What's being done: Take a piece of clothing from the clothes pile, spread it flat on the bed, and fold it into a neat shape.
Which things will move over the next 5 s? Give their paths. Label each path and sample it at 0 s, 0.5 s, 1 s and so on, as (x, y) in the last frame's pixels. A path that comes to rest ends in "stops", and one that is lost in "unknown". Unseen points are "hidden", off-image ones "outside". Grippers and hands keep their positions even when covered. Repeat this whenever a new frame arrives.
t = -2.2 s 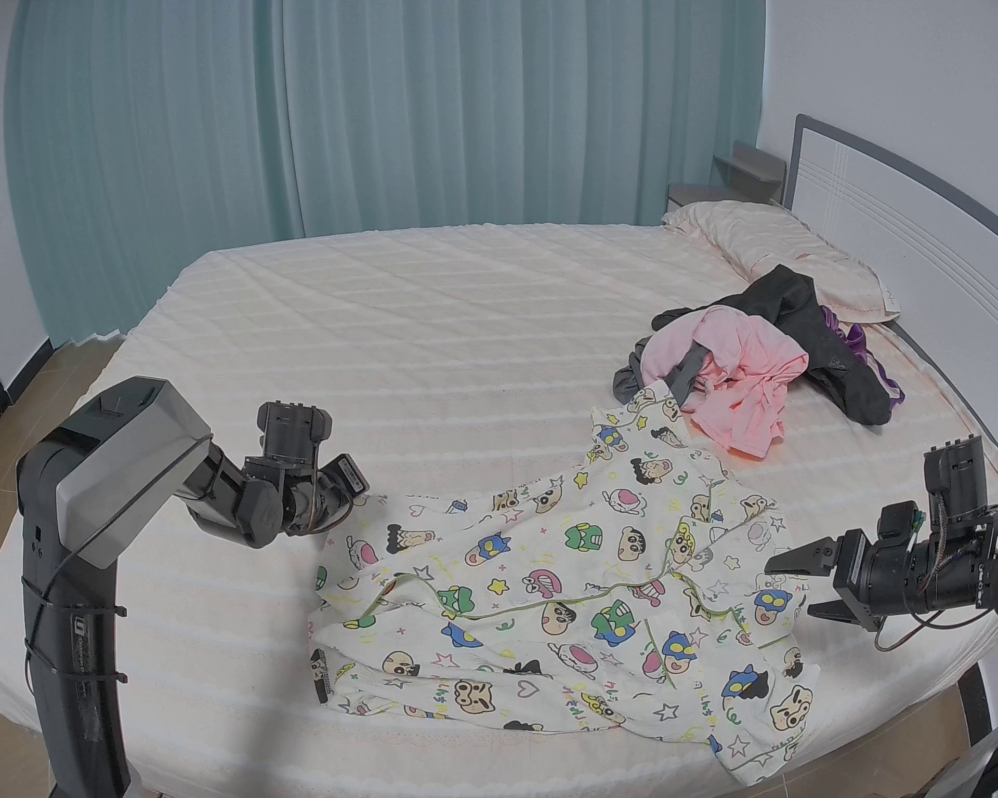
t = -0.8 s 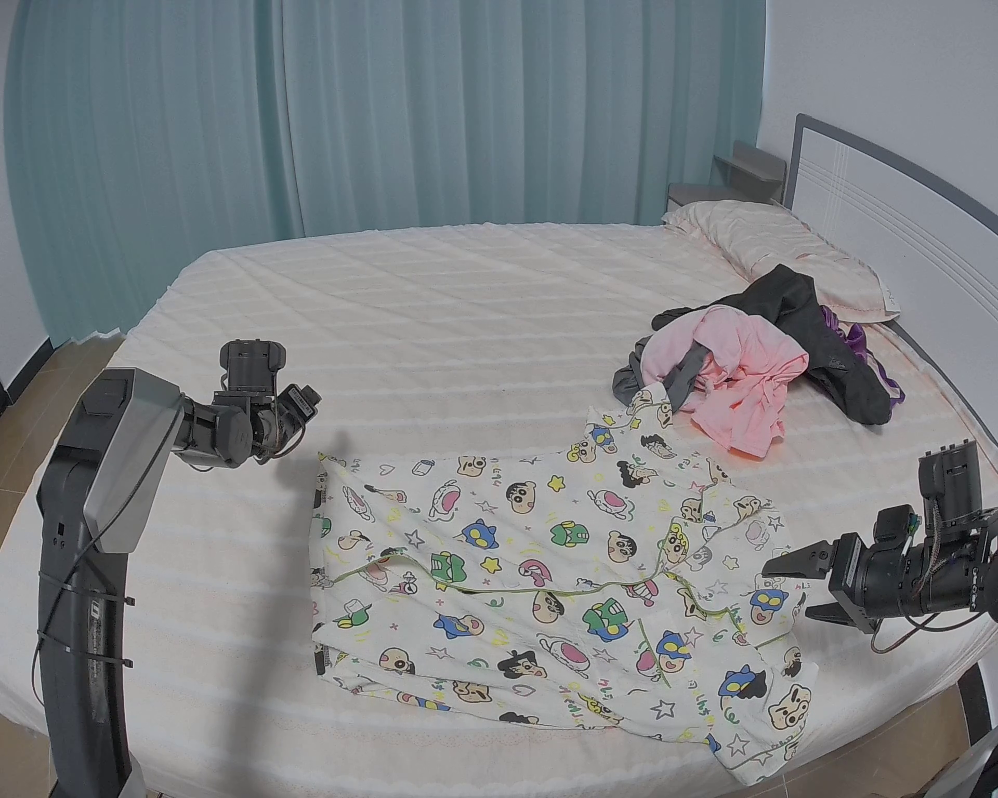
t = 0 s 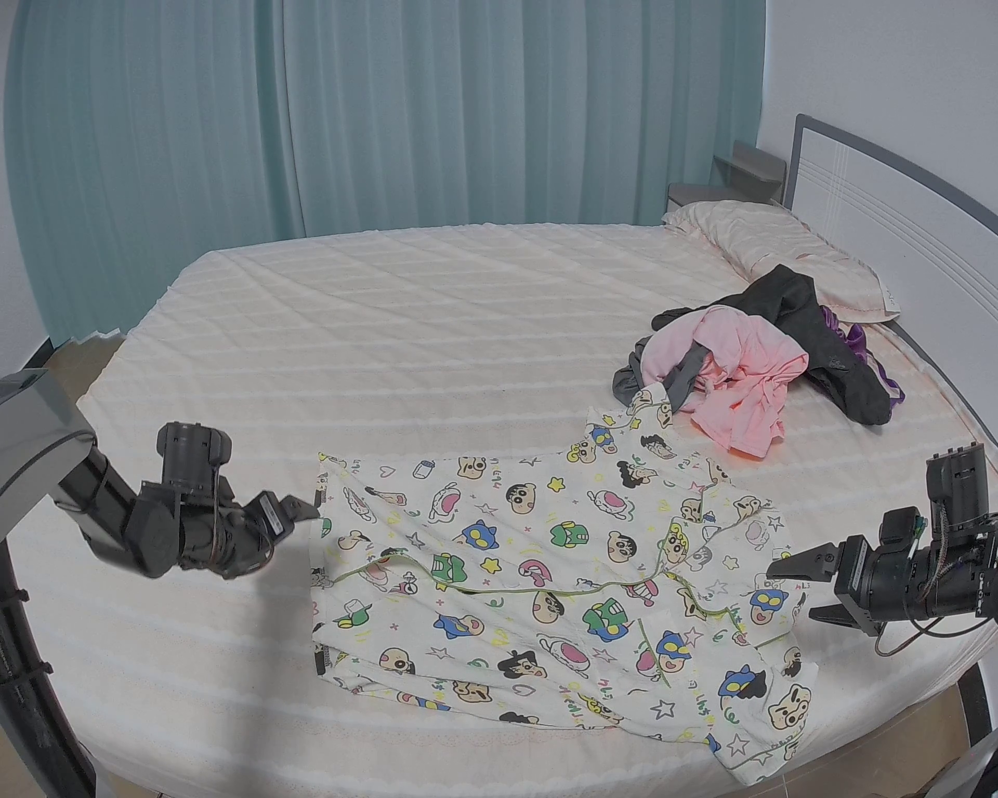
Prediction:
robot's left gripper: (279, 535) (330, 578) (357, 590) (353, 584) (350, 591) (362, 602) (359, 592) (370, 537) (386, 503) (353, 550) (330, 589)

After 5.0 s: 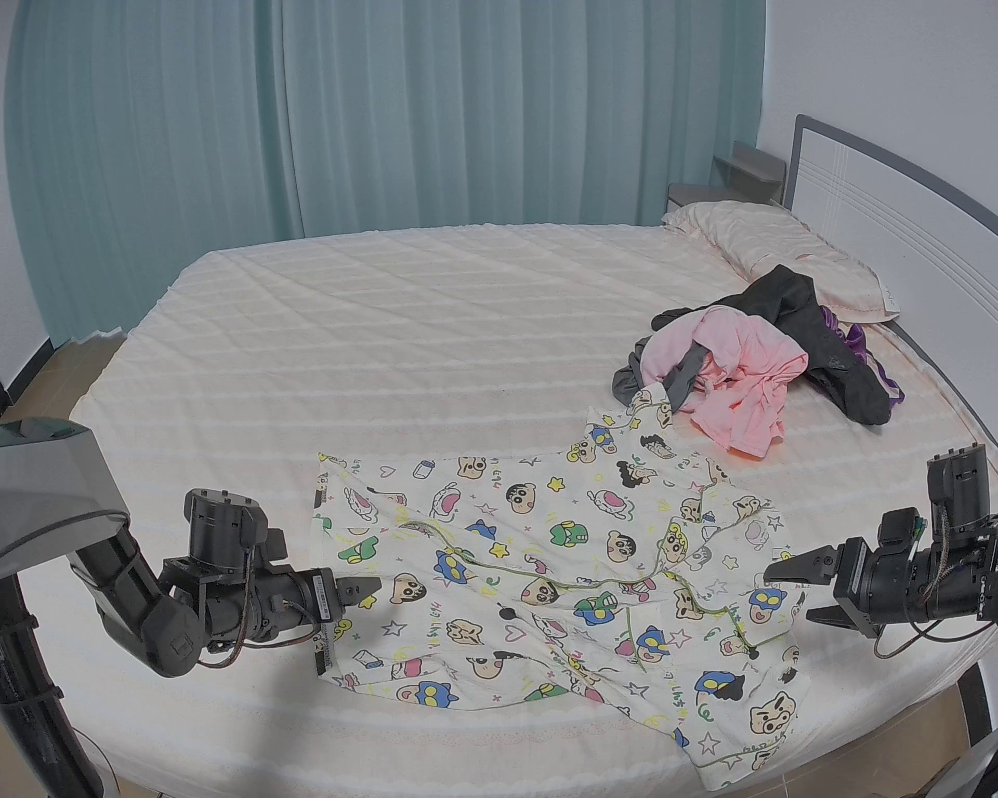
robot's left gripper: (330, 589) (351, 622) (349, 648) (358, 638) (352, 608) (349, 574) (339, 592) (330, 593) (344, 579) (351, 524) (367, 515)

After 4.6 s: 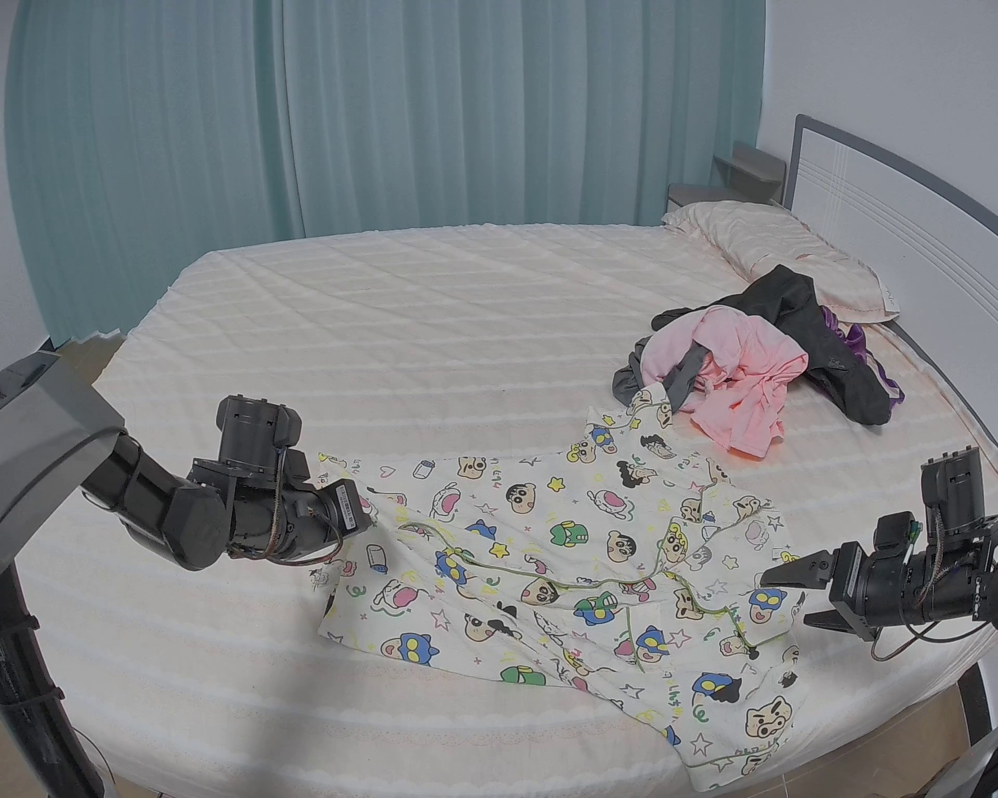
white cartoon-print pajama shirt: (574, 575) (574, 575) (574, 575) (574, 575) (574, 575) (574, 575) (573, 576) (567, 582) (557, 590) (550, 598) (548, 603)
robot's left gripper: (355, 522) (367, 510) (339, 519) (349, 543) (366, 556) (370, 565) (362, 577) (329, 606) (278, 700) (258, 749) (254, 777)
robot's right gripper: (805, 599) (804, 600) (804, 603) (801, 605) (801, 607) (801, 607) (801, 608) (811, 614) (813, 626) (801, 615) (815, 551)

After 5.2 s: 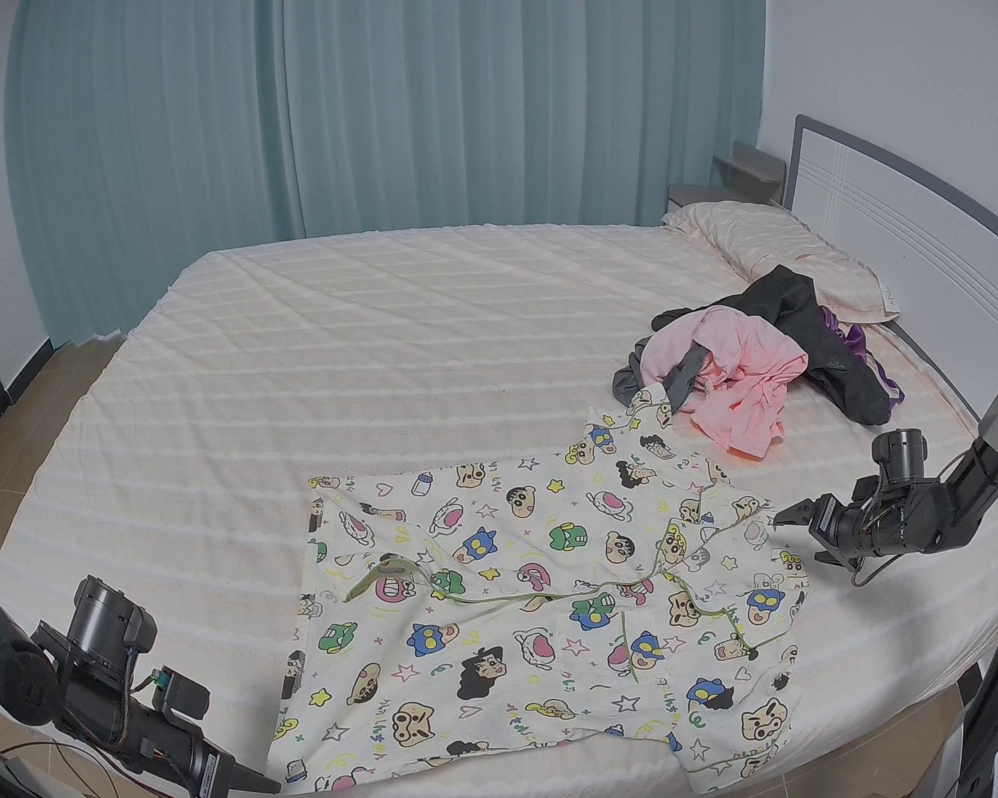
robot's right gripper: (809, 538) (780, 540) (777, 528) (785, 474) (780, 475) (832, 499) (800, 620) (779, 691) (778, 709) (777, 709) (796, 731)

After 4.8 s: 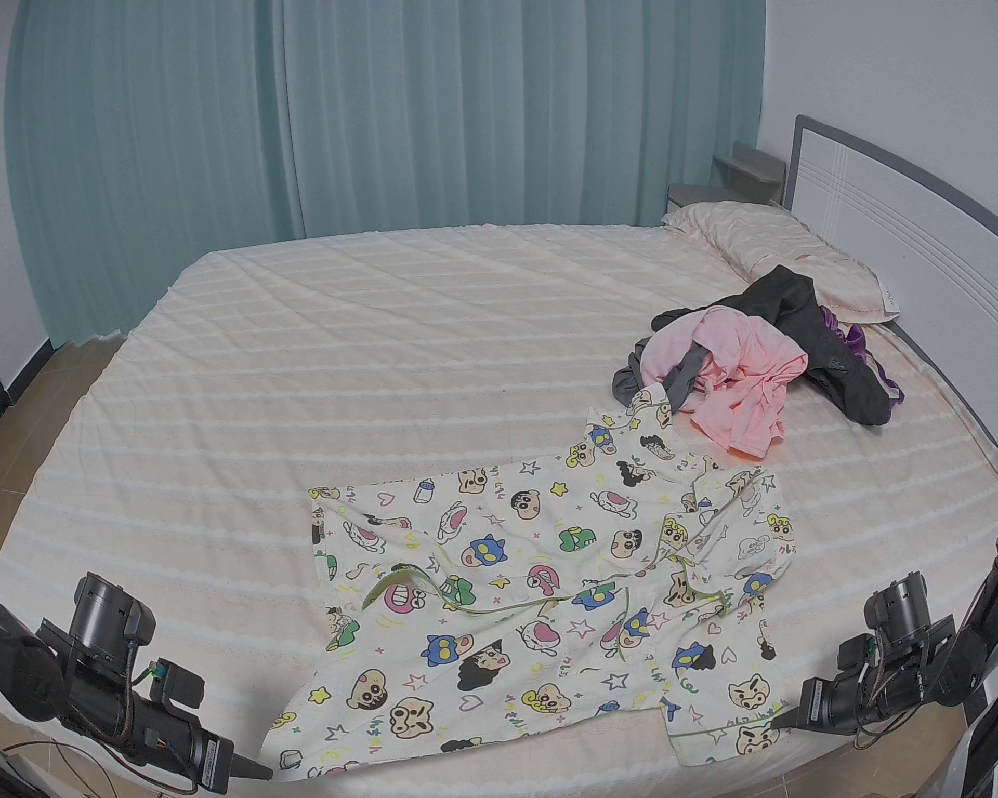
white cartoon-print pajama shirt: (546, 597) (547, 613) (549, 620) (550, 622) (550, 622) (550, 622) (540, 623) (527, 629) (522, 636) stops
robot's left gripper: (250, 768) (248, 786) outside outside (239, 727) (263, 616) (292, 641) (304, 650) (279, 533) (283, 485) (288, 495)
robot's right gripper: (789, 718) (807, 748) (818, 762) (818, 763) (832, 678) (825, 621) (821, 621) (817, 624) (811, 631) stops

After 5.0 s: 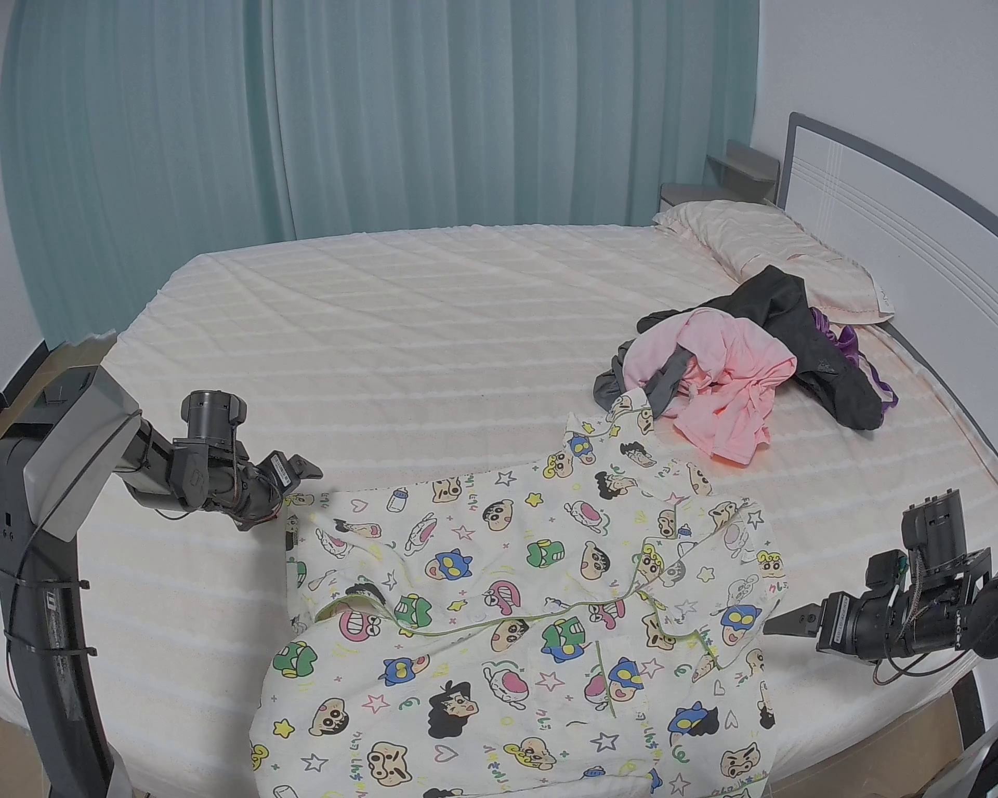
robot's left gripper: (288, 495) (302, 498) (292, 467) (291, 433) (285, 437) (288, 474) (324, 509) (355, 541) (335, 529) (297, 538) (286, 564)
robot's right gripper: (809, 636) (809, 637) (806, 641) (801, 647) stops

